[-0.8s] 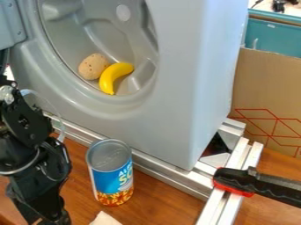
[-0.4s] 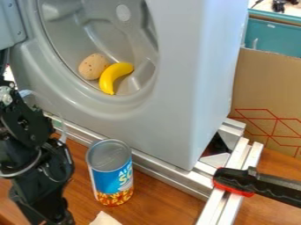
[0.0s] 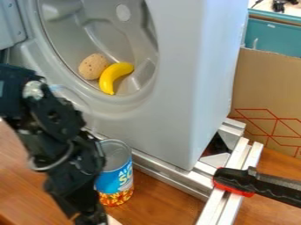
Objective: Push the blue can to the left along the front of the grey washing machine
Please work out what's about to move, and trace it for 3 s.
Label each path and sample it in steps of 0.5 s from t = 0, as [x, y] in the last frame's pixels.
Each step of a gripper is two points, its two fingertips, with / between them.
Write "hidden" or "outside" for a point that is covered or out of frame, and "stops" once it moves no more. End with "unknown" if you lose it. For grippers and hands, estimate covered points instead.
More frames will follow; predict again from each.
blue soup can: [110, 172] [110, 172] [110, 172] [108, 171] [64, 149] [38, 137] [37, 136]
black robot gripper: outside outside outside [123, 177]/[149, 194] [75, 159]/[100, 171] [45, 155]/[69, 166] [26, 168]/[51, 183]

